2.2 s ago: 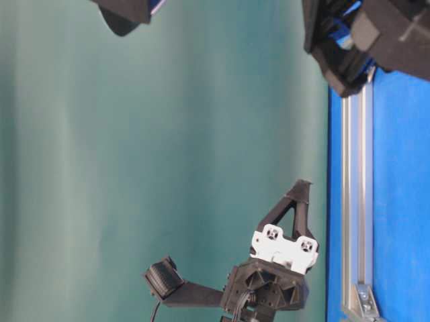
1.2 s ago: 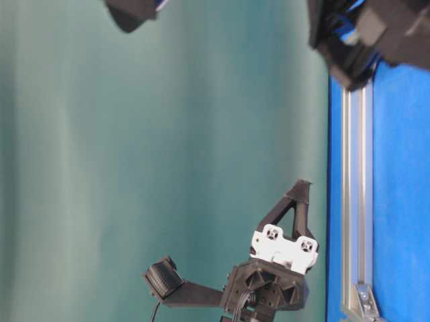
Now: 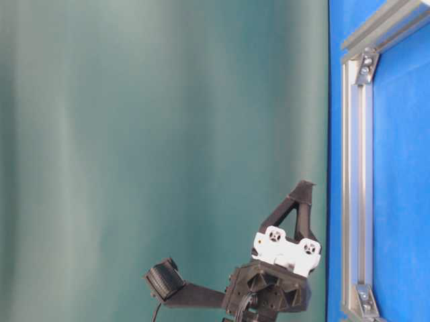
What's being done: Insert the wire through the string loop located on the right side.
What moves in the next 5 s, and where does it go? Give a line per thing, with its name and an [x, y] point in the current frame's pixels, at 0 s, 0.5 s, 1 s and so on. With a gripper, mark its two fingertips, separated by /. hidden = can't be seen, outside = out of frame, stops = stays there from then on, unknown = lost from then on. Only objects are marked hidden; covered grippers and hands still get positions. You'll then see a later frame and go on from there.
left gripper: [309, 182]/[306, 182] [309, 182]/[307, 181] [310, 181]/[307, 181] [310, 181]/[307, 180] [310, 181]/[307, 180] [310, 181]/[307, 180] [310, 181]/[307, 181] [310, 182]/[307, 181] [310, 182]/[307, 181] [311, 182]/[309, 181] [323, 182]/[320, 181]

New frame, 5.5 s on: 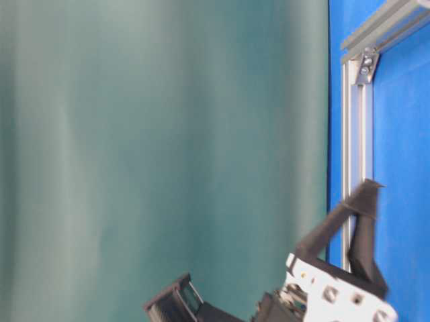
left gripper: [376, 182]/[372, 181] outside outside [389, 39]/[384, 38] [407, 41]/[402, 40] [429, 56]/[426, 55] outside outside outside outside outside

